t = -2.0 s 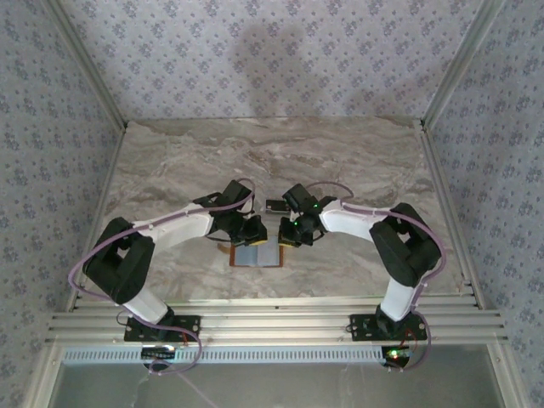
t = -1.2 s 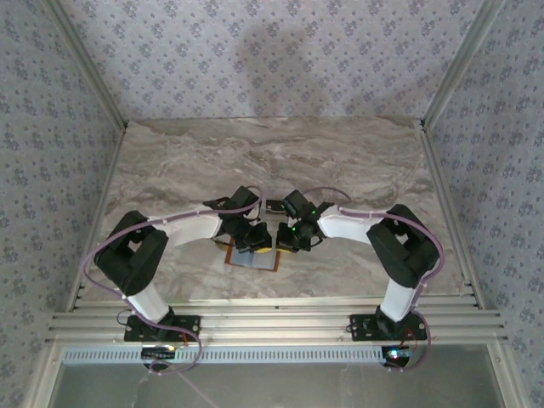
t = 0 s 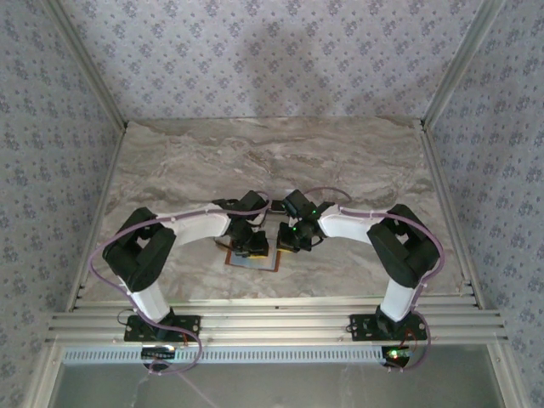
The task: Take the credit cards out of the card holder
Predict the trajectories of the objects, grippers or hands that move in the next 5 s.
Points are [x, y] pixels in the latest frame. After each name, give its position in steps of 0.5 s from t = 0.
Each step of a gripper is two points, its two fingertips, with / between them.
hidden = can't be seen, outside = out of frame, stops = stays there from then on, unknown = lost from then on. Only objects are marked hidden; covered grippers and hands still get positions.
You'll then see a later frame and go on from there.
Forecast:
brown leather card holder: [253, 252] [252, 249] [246, 245] [236, 236] [226, 229] [224, 227] [231, 232] [249, 246] [259, 253] [261, 254] [263, 253]
pale pink credit card: hidden hidden hidden hidden [232, 232] [232, 232] [240, 237] [259, 249] [269, 255] [272, 255] [274, 253]
robot's left gripper: [259, 256]/[264, 256] [251, 253]/[262, 256] [239, 245]/[252, 250] [229, 234]/[242, 240] [213, 221]/[224, 224] [206, 221]/[212, 221] [216, 230]/[218, 229] [242, 249]/[244, 248] [250, 259]/[256, 256] [236, 246]/[242, 244] [271, 243]/[273, 243]

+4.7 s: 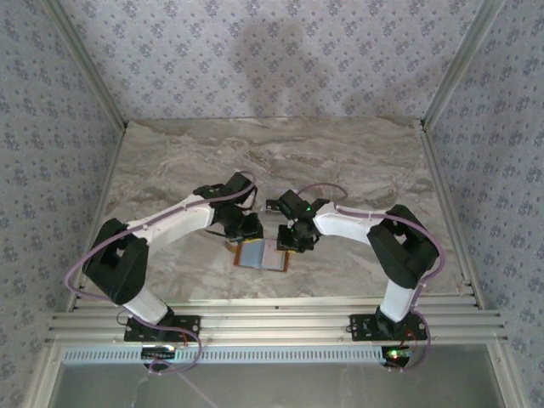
robot's left gripper: [255, 239]/[260, 238] [265, 250]/[266, 250] [262, 254]/[262, 254] [266, 248]/[269, 247] [264, 251]/[266, 250] [266, 252]/[269, 251] [265, 252]/[270, 251] [266, 253]/[272, 251] [266, 252]/[268, 251] [266, 252]/[271, 250] [262, 253]/[267, 252]

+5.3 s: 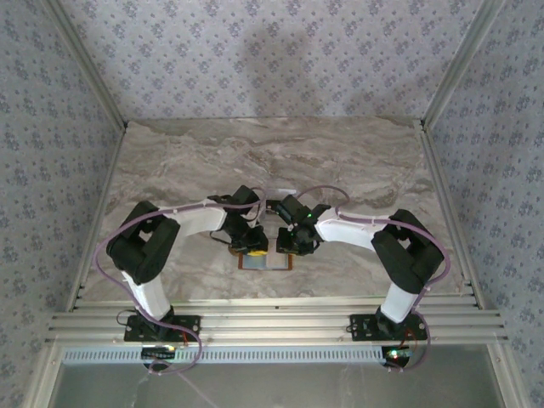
robot's left gripper: [261, 253]/[265, 252] [262, 248]/[266, 247] [272, 249]/[274, 248] [267, 253]/[270, 252] [265, 253]/[268, 252] [260, 252]/[263, 252] [267, 253]/[270, 252] stops

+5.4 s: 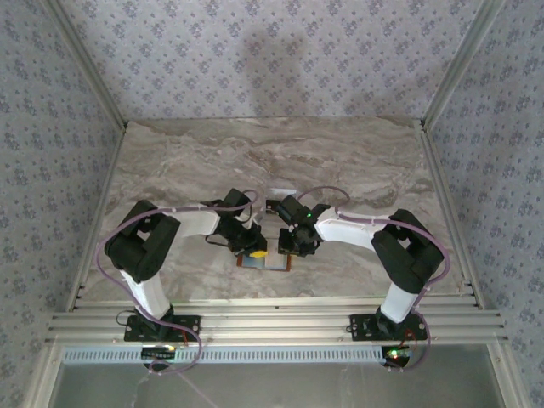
pale pink credit card: [273, 253] [269, 253] [265, 252] [255, 244] [251, 220] [261, 194] [276, 182] [280, 175] [280, 183] stops
robot's left gripper: [266, 254]/[267, 254] [261, 253]/[262, 252] [255, 251]/[255, 251] [249, 242]/[249, 242] [248, 214]/[249, 214] [259, 187]/[259, 187] [271, 177]/[271, 177] [278, 172]/[278, 172] [276, 180]/[276, 181] [276, 173]/[275, 179] [281, 170]/[281, 177]
robot's right gripper: [284, 252]/[291, 253] [284, 252]/[291, 253] [285, 252]/[292, 253] [285, 252]/[292, 253] [301, 232]/[307, 234] [315, 226]/[321, 228] [322, 221]/[329, 224] [326, 222]/[333, 225] stops

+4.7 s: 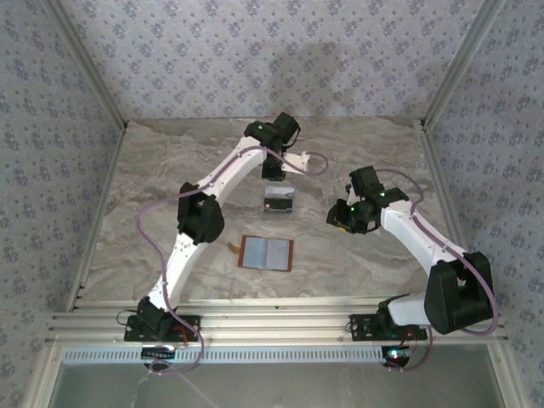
robot's left gripper: [278, 170]/[277, 177] [280, 175]/[280, 182] [275, 178]/[275, 187] [274, 183]/[274, 191] [275, 175]/[275, 179] [275, 174]/[275, 177] [277, 178]/[277, 181] [278, 171]/[280, 174] [269, 187]/[273, 189] [255, 206]/[258, 205] [263, 220]/[264, 220]
robot's right gripper: [330, 222]/[336, 225] [326, 223]/[333, 226] [326, 223]/[333, 226] [325, 224]/[332, 227] [325, 224]/[332, 227] [324, 224]/[331, 227] [321, 222]/[328, 225] [314, 222]/[321, 224] [305, 225]/[312, 227] [290, 240]/[294, 241] [288, 246]/[289, 246]

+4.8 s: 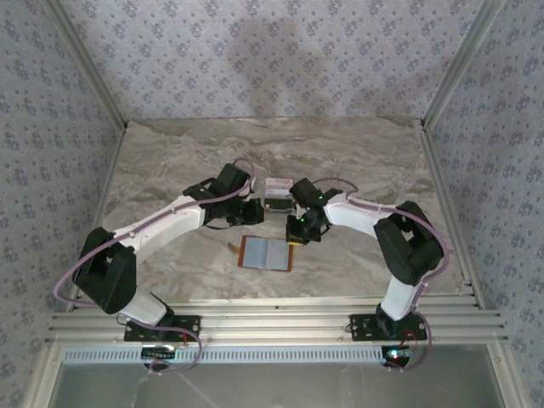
robot's left gripper: [260, 218]/[262, 217] [266, 234]/[266, 234] [275, 252]/[275, 252] [283, 257]/[283, 256] [275, 259]/[275, 259] [265, 255]/[276, 256] [256, 251]/[270, 255] [247, 244]/[256, 247] [241, 253]/[248, 255] [254, 246]/[259, 247] [259, 248]/[260, 247]

